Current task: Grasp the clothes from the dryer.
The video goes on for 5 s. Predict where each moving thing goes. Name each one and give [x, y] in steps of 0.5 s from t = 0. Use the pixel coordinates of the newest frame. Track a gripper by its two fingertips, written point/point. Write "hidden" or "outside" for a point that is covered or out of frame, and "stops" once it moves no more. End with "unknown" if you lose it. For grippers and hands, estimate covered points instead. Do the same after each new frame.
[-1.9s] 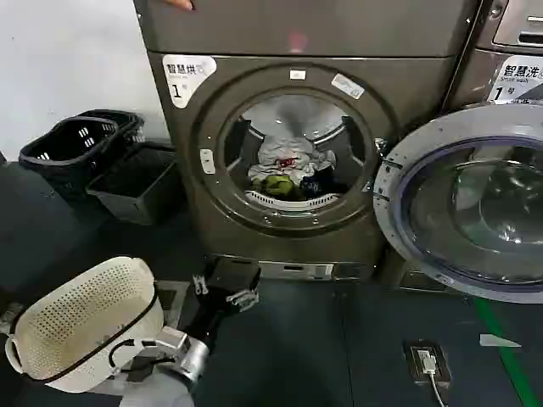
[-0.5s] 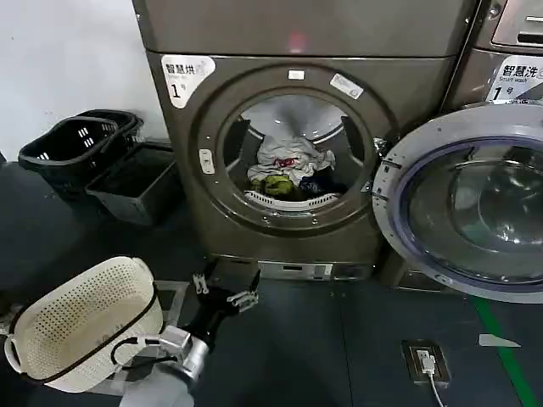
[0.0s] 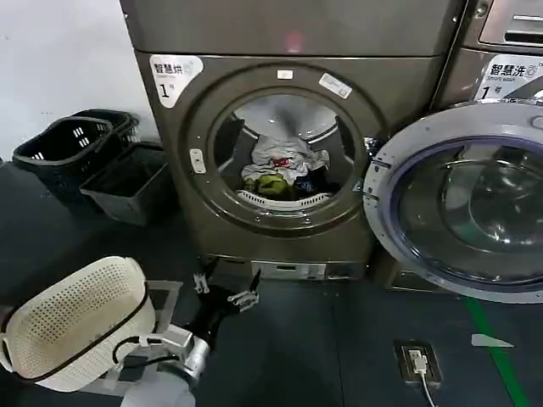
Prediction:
olive green garment: [268, 186] [262, 186] [253, 186] [244, 186] [238, 186] [238, 186] [237, 187] [237, 192] [235, 197] [234, 205] [232, 214]
robot's left gripper: [219, 265]/[249, 275] [221, 265]/[252, 275] [221, 265]/[252, 275] [219, 264]/[250, 273] [211, 265]/[243, 273] [204, 265]/[236, 272] stops

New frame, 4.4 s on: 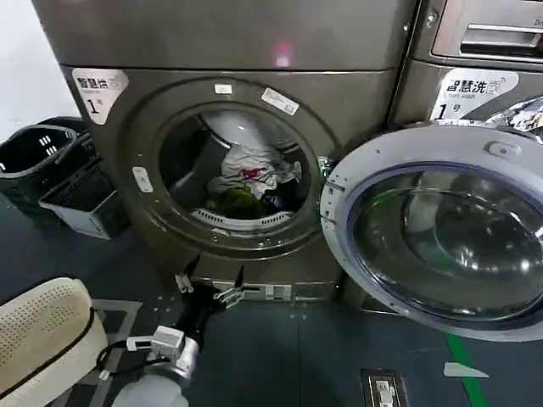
olive green garment: [234, 203] [232, 212] [230, 221] [228, 232] [224, 249] [221, 262] stops
robot's left gripper: [202, 263]/[234, 271] [202, 263]/[234, 271] [203, 263]/[235, 271] [202, 260]/[234, 268] [195, 234]/[224, 249] [223, 198]/[236, 222] [241, 213]/[244, 240] [238, 228]/[237, 254] [244, 230]/[239, 255] [230, 233]/[224, 257] [226, 246]/[219, 271]

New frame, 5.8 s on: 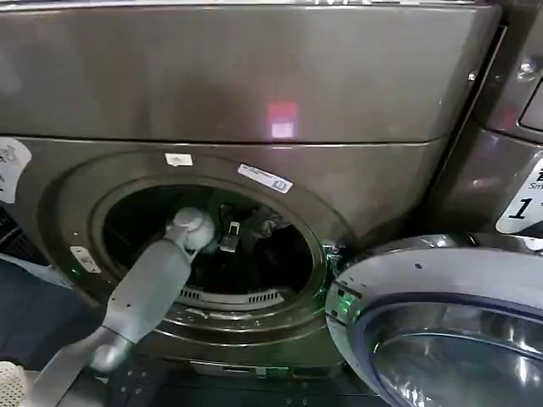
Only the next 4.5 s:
olive green garment: [222, 262] [227, 262] [225, 262] [239, 251] [253, 239] [262, 229] [251, 222] [245, 222] [241, 225] [238, 227]
robot's left gripper: [229, 279]/[229, 280] [231, 279]/[231, 279] [231, 279]/[231, 279] [234, 274]/[234, 274] [246, 239]/[246, 239] [252, 200]/[252, 200] [245, 183]/[245, 183] [222, 212]/[222, 212] [212, 225]/[212, 225] [213, 228]/[213, 228]

